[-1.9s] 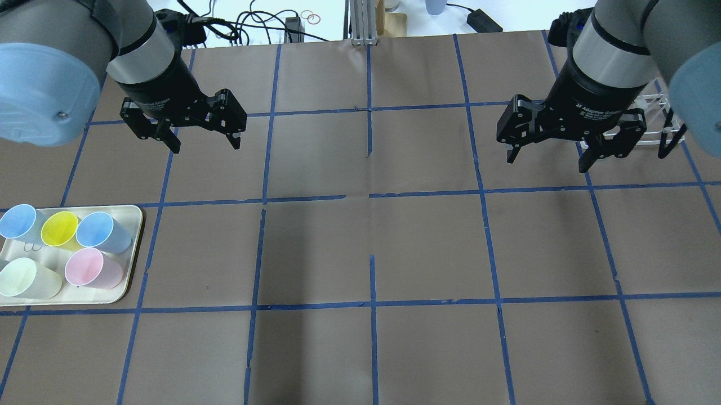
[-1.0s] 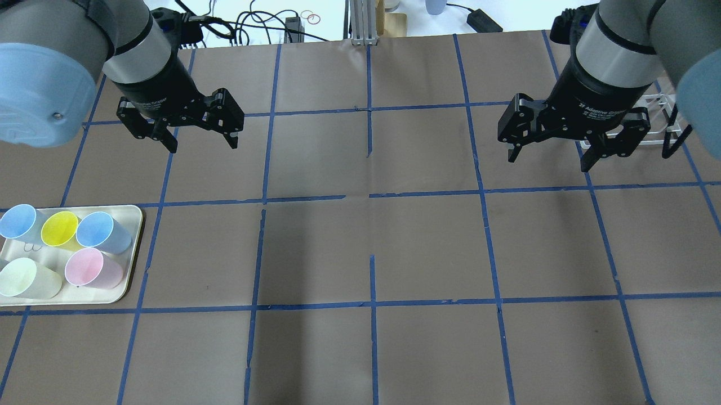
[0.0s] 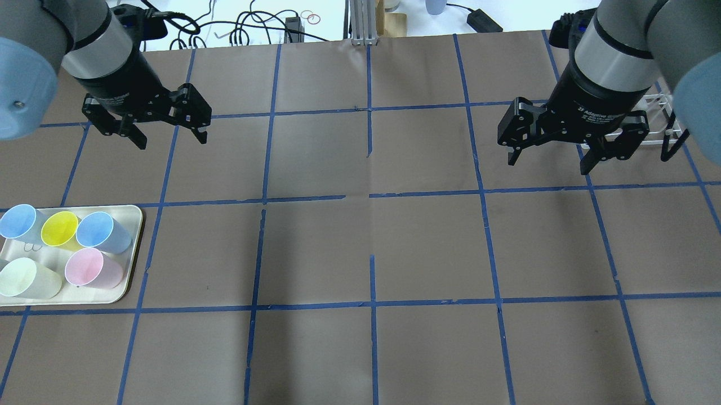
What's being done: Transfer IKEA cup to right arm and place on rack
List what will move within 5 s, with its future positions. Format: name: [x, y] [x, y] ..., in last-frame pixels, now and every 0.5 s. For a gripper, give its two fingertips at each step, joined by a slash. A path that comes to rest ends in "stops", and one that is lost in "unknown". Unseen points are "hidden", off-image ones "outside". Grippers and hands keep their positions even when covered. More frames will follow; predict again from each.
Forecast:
light blue cup: [105, 233] [105, 233] [105, 233] [105, 233] [105, 233] [105, 233] [105, 233] [105, 233] [106, 224] [108, 199] [128, 174]
robot's left gripper: [149, 144]/[204, 139] [96, 141]/[148, 141] [55, 153]/[98, 163] [41, 182]/[74, 201] [69, 204]/[93, 226] [80, 211]/[100, 233] [84, 213]/[103, 233] [94, 221]/[101, 228] [97, 223]/[97, 223] [91, 201]/[92, 201] [119, 170]/[120, 170]
robot's right gripper: [514, 160]/[580, 169] [514, 161]/[579, 167] [513, 161]/[578, 167] [512, 162]/[577, 167] [510, 163]/[574, 169] [476, 158]/[536, 171] [427, 141]/[480, 164] [393, 96]/[438, 137] [394, 48]/[427, 102] [387, 46]/[414, 103] [387, 46]/[412, 103]

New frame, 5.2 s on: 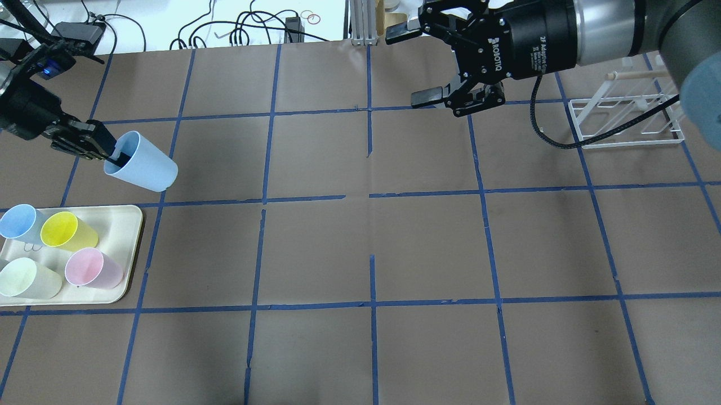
light blue cup: [142, 162] [230, 113] [277, 82] [314, 58] [326, 53] [337, 48] [344, 46] [343, 46] [343, 44] [356, 29] [398, 17]
robot's left gripper: [145, 161]/[145, 160] [222, 128]/[222, 127] [278, 97]/[279, 96] [312, 87]/[312, 85] [334, 76]/[334, 74] [336, 75]/[336, 73] [337, 76]/[337, 74] [337, 76]/[337, 74] [336, 80]/[337, 73] [328, 102]/[330, 46] [315, 112]/[323, 42]
robot's right gripper: [385, 32]/[406, 94] [384, 22]/[391, 88] [387, 15]/[387, 85] [388, 16]/[387, 87] [384, 10]/[381, 84] outside/[378, 76] [371, 1]/[366, 83] [360, 11]/[358, 83] [356, 16]/[355, 75] [372, 1]/[369, 61] outside/[408, 37]

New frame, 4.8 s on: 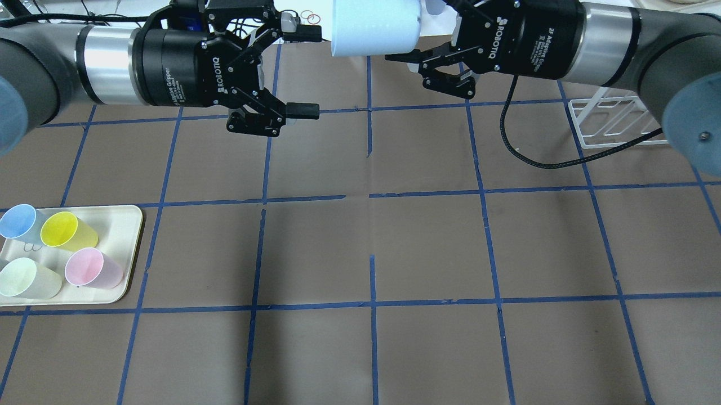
light blue cup: [375, 17] [441, 17] [471, 80] [544, 134] [599, 134] [648, 111] [665, 106] [666, 97] [658, 98] [648, 106] [640, 113]
robot's left gripper: [321, 109]/[324, 38] [288, 128]/[312, 71] [214, 151]/[259, 123] [160, 146]/[216, 132] [164, 125]/[221, 113] [175, 131]/[231, 121] stops
robot's right gripper: outside/[390, 47] outside/[451, 38] [480, 59]/[491, 99] [538, 111]/[567, 131] [608, 118]/[646, 116] [638, 99]/[676, 91] [658, 91]/[696, 83] [657, 83]/[694, 75] [651, 84]/[686, 77] [641, 93]/[674, 87] [633, 101]/[665, 96]

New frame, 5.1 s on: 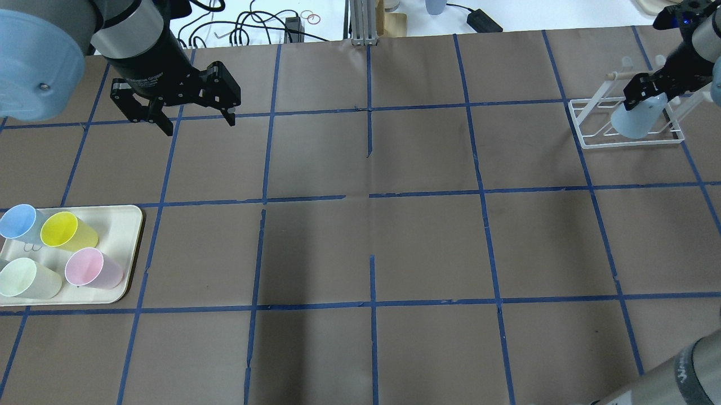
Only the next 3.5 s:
robot's right gripper: [632, 103]/[663, 98] [628, 107]/[659, 102] [629, 101]/[674, 93] [641, 93]/[690, 85] [639, 107]/[696, 107] [576, 122]/[638, 122] [516, 147]/[578, 146] [512, 154]/[574, 154]

